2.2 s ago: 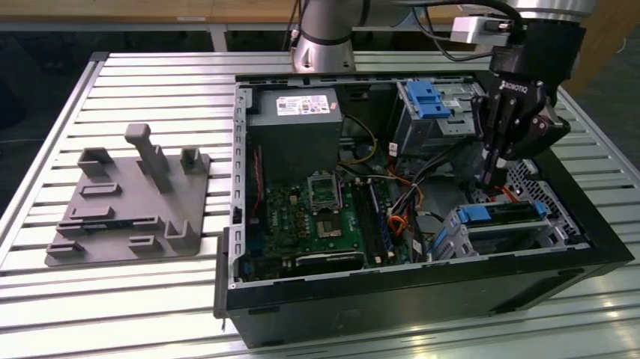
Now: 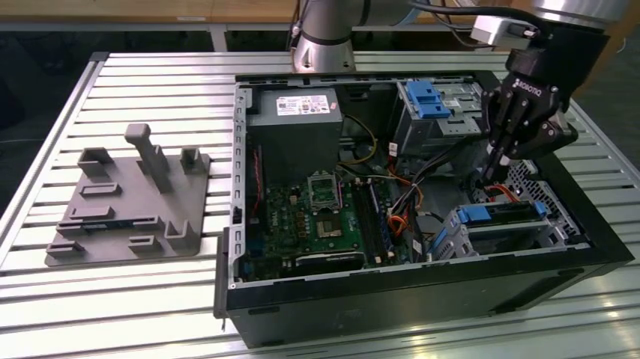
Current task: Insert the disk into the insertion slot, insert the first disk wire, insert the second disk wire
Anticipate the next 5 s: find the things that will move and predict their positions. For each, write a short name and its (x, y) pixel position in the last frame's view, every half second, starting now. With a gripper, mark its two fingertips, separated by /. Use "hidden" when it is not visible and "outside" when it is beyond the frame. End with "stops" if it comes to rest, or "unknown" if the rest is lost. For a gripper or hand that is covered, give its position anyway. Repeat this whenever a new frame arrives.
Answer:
gripper: (490, 178)/(492, 179) (493, 182)/(495, 184) (497, 187)/(500, 189) (497, 184)/(499, 186) (500, 185)/(502, 187) (499, 184)/(501, 186) (498, 182)/(500, 184) (500, 185)/(502, 188) (502, 189)/(504, 191) (508, 190)/(510, 193) (510, 191)/(512, 193)

